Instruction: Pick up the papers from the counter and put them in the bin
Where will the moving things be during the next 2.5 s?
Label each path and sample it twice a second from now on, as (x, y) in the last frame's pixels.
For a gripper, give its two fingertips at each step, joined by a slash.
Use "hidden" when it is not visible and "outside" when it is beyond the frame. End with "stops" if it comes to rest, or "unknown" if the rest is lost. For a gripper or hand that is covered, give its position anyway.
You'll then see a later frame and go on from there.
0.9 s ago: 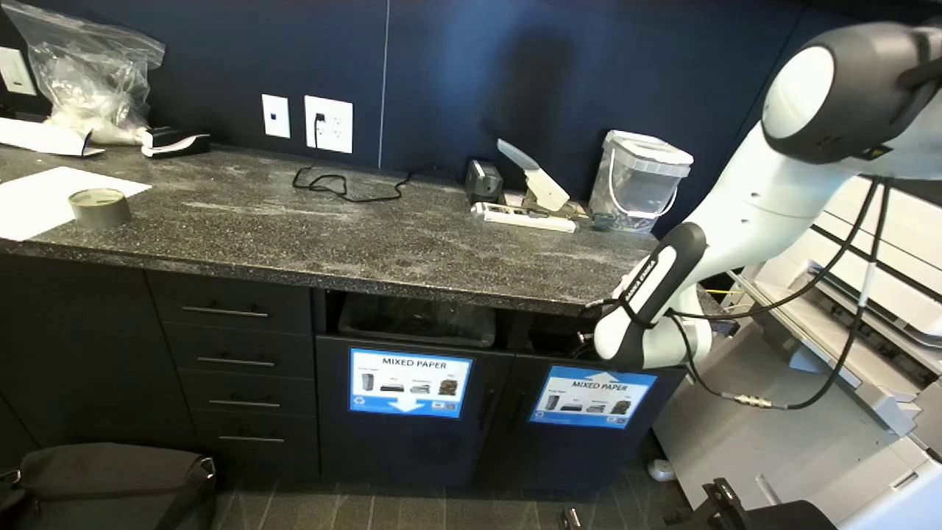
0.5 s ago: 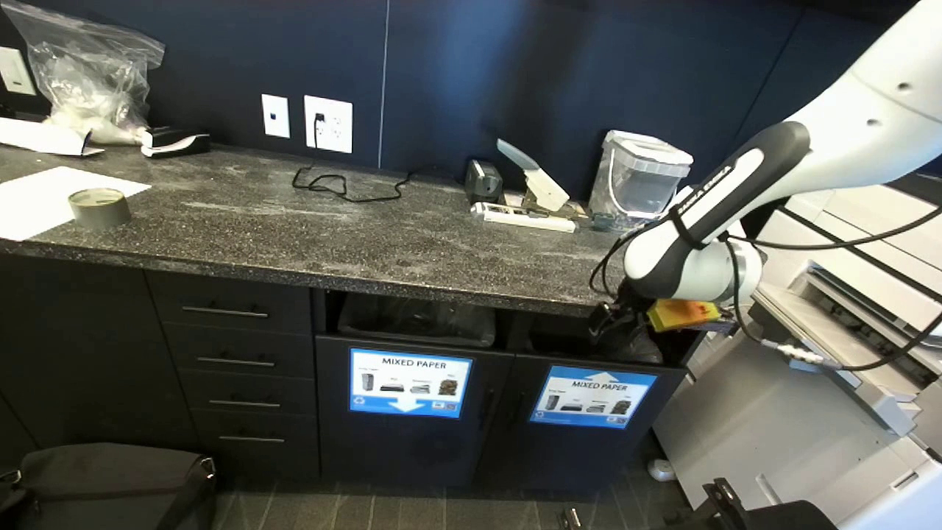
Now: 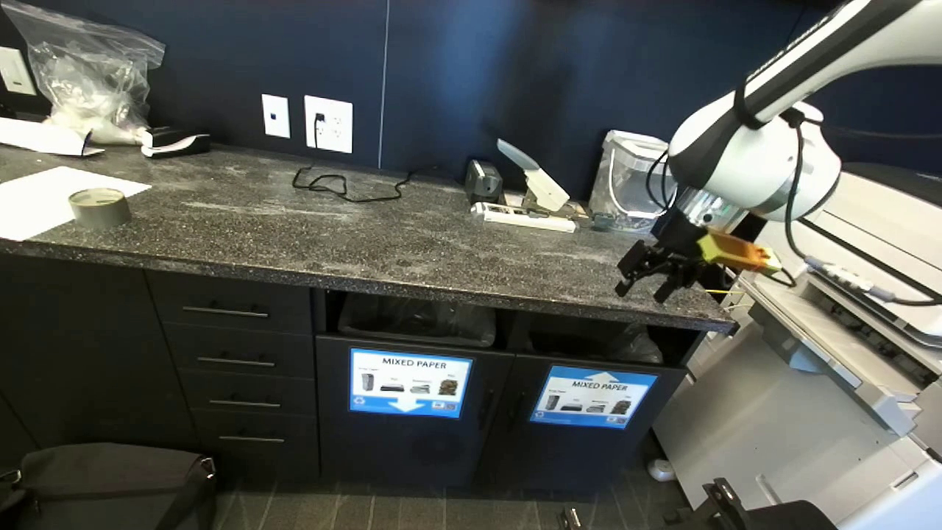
gripper: (655, 300)/(620, 295) (706, 236)/(666, 223) (703, 199)/(668, 181) (735, 236)/(696, 233) (815, 234)/(764, 244) unknown

